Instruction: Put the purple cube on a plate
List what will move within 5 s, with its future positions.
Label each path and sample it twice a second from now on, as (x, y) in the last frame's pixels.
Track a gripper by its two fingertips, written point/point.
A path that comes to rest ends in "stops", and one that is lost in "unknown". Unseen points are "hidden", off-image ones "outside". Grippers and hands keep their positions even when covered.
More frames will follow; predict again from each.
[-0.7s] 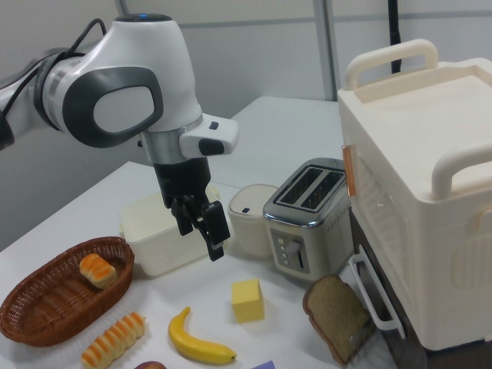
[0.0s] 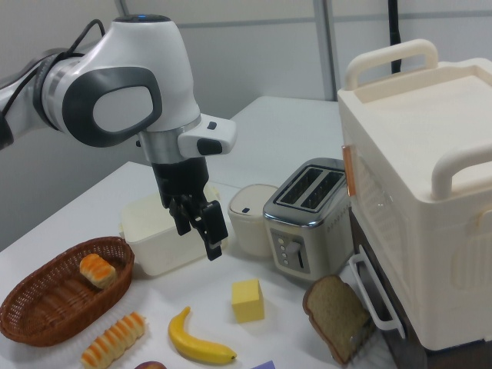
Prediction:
gripper: (215, 256)/(188, 234) (215, 256)/(188, 234) (215, 257)/(187, 234) (212, 269)/(179, 251) (229, 298)/(183, 291) (277, 356)/(227, 360) outside outside outside outside outside

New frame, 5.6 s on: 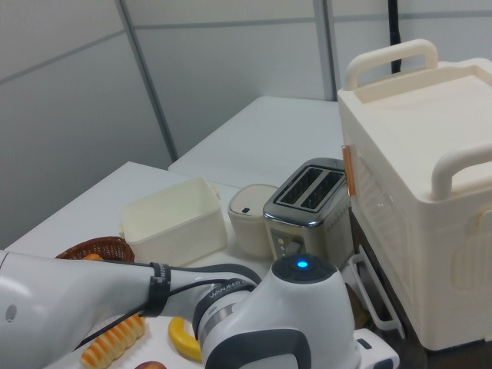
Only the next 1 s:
gripper: outside outside (240, 295)/(205, 272)

